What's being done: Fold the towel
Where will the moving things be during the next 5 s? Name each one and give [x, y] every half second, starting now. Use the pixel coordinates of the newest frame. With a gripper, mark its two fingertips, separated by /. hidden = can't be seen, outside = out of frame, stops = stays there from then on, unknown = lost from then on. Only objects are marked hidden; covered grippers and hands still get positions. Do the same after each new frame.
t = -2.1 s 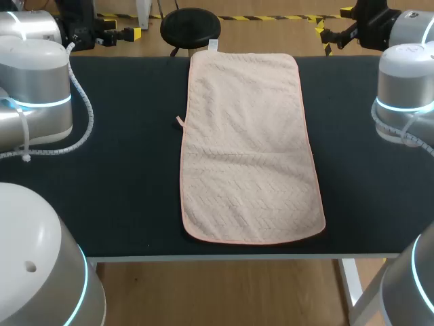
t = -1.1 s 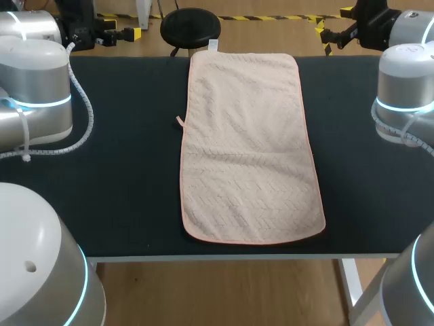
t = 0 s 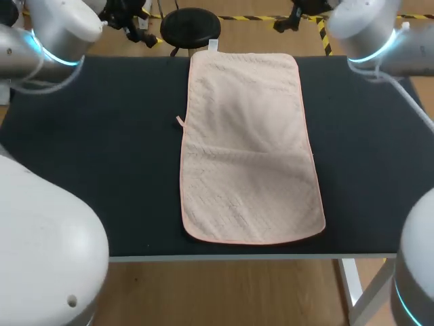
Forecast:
robot's left gripper: [150, 17]/[161, 40] [160, 32]/[158, 57] [168, 37]/[164, 59] [168, 36]/[166, 56] [185, 48]/[181, 67] [201, 72]/[196, 88] [201, 92]/[198, 110] [201, 103]/[198, 124] [200, 107]/[197, 127] [201, 109]/[198, 130] [201, 112]/[199, 125]
robot's right gripper: [268, 27]/outside [279, 43]/[280, 16] [281, 55]/[284, 33] [281, 56]/[283, 34] [281, 69]/[285, 49] [286, 90]/[285, 70] [292, 113]/[286, 94] [293, 122]/[288, 105] [293, 123]/[289, 106] [293, 124]/[290, 107] [293, 122]/[291, 112]

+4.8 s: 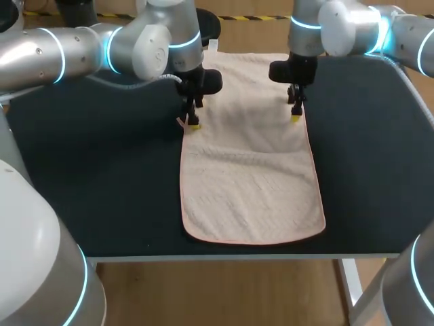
pink towel: [248, 148] [249, 146] [249, 140] [243, 116] [237, 92] [225, 56] [218, 35] [217, 42] [220, 70] [223, 89] [223, 98]
robot's left gripper: [202, 109]/[198, 129] [201, 115]/[200, 120] [201, 108]/[201, 108] [194, 82]/[194, 83] [187, 29]/[187, 30] outside outside outside [169, 33]/[169, 34] [168, 67]/[168, 67] [169, 78]/[169, 79]
robot's right gripper: [293, 124]/[290, 109] [293, 119]/[292, 116] [292, 110]/[292, 110] [292, 80]/[292, 80] [291, 32]/[291, 31] outside outside outside [274, 29]/[274, 28] [278, 48]/[278, 48] [273, 67]/[273, 67]

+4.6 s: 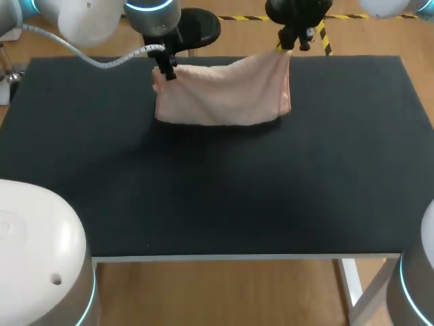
pink towel: [224, 92] [222, 100] [221, 106] [221, 106] [220, 109] stops
robot's left gripper: [168, 71]/[168, 72] [169, 79]/[170, 80] [171, 76]/[171, 77] [173, 75]/[173, 76] [172, 62]/[174, 78] [156, 69]/[158, 89] [152, 70]/[151, 92] stops
robot's right gripper: [278, 54]/[278, 53] [273, 69]/[273, 69] [266, 73]/[266, 73] [267, 72]/[267, 71] [266, 70]/[269, 52] [270, 73]/[274, 52] [274, 76]/[273, 53] [274, 71]/[276, 48] [294, 66]/[301, 50] [294, 60]/[303, 56] [285, 76]/[291, 84]

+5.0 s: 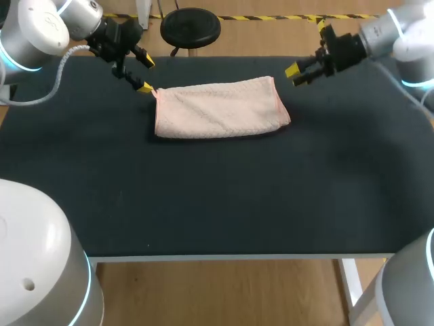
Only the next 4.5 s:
pink towel: [220, 109] [220, 109] [220, 109] [220, 109] [220, 109] [214, 108] [202, 106] [191, 107] [187, 109] [186, 109]
robot's right gripper: [285, 76]/[291, 84] [277, 96]/[286, 104] [274, 103]/[285, 111] [265, 106]/[278, 114] [253, 106]/[266, 114] [251, 105]/[256, 108] [220, 91]/[221, 91] [179, 97]/[180, 97] [166, 96]/[178, 96] [168, 93]/[186, 91]

